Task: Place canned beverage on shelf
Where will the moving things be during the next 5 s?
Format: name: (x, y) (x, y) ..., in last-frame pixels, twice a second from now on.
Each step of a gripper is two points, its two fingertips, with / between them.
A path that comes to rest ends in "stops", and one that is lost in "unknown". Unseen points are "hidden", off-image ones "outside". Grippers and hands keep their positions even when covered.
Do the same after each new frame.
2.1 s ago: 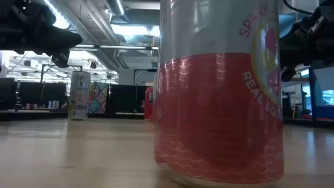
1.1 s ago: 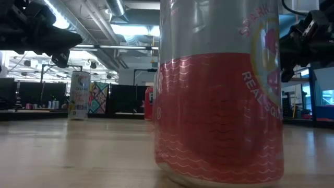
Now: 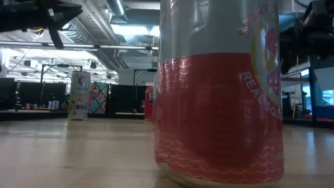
white Celsius can: (79, 96) (79, 96) (79, 96) (79, 96) (79, 96) (79, 96) (79, 96) (79, 96) (85, 90) (114, 60) (142, 31)
left gripper: (81, 6)/(82, 11) outside outside outside (89, 48)/(103, 45) (79, 64)/(93, 66) (75, 72)/(90, 73) (73, 78)/(88, 82) (80, 75)/(94, 79) (110, 50)/(122, 51) (139, 24)/(150, 24)

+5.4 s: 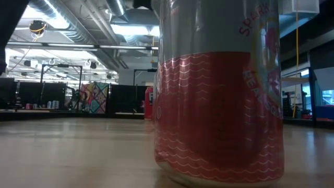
left gripper: (163, 4)/(172, 2) (183, 19)/(196, 13) (190, 20)/(202, 15) (190, 23)/(202, 18) (186, 27)/(198, 22) (188, 25)/(199, 20) (188, 25)/(199, 20) (182, 30)/(194, 25) (175, 35)/(187, 30) (172, 36)/(185, 32) (171, 36)/(187, 32)

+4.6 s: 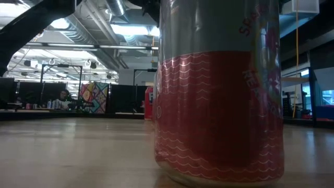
left gripper: (171, 37)/(185, 32) (171, 36)/(187, 31) (172, 34)/(188, 30) (180, 22)/(196, 17) outside outside outside (25, 4)/(42, 11) outside outside outside

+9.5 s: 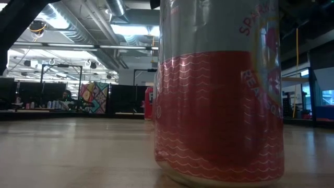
left gripper: (183, 17)/(197, 11) outside outside outside outside outside (133, 42)/(133, 29) (131, 32)/(130, 21) (129, 24)/(127, 15) (126, 19)/(126, 12) (124, 15)/(125, 10)

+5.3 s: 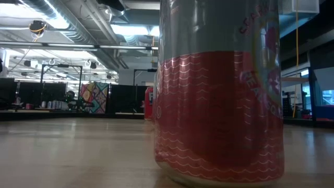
white and pink can: (166, 98) (166, 98) (166, 98) (166, 98) (166, 98) (166, 98) (166, 98) (162, 97) (163, 68) hidden hidden
left gripper: (122, 13)/(125, 8) (122, 13)/(125, 8) (123, 12)/(126, 8) (129, 14)/(131, 11) (135, 44)/(137, 36) (141, 72)/(142, 62) (140, 91)/(146, 85) (150, 87)/(158, 79) (144, 53)/(146, 34) (138, 28)/(137, 15) (135, 19)/(133, 16)

